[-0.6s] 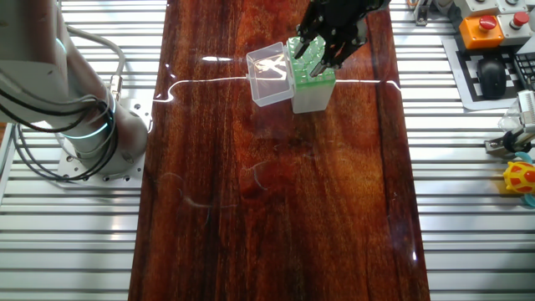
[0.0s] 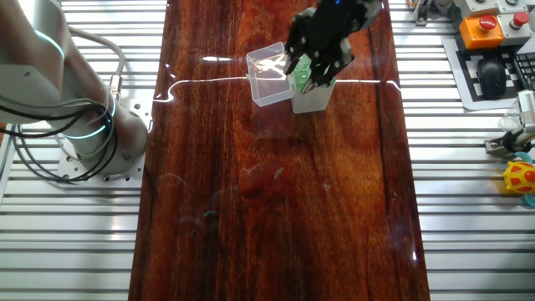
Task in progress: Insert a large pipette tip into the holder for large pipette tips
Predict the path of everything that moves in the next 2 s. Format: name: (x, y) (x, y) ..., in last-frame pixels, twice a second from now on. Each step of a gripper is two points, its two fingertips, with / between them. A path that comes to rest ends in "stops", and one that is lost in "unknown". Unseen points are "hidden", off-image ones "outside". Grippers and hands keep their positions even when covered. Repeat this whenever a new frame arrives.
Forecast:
gripper: (290, 75)/(303, 90) (287, 80)/(300, 95) (288, 80)/(301, 95) (290, 93)/(303, 108) (291, 111)/(305, 126)

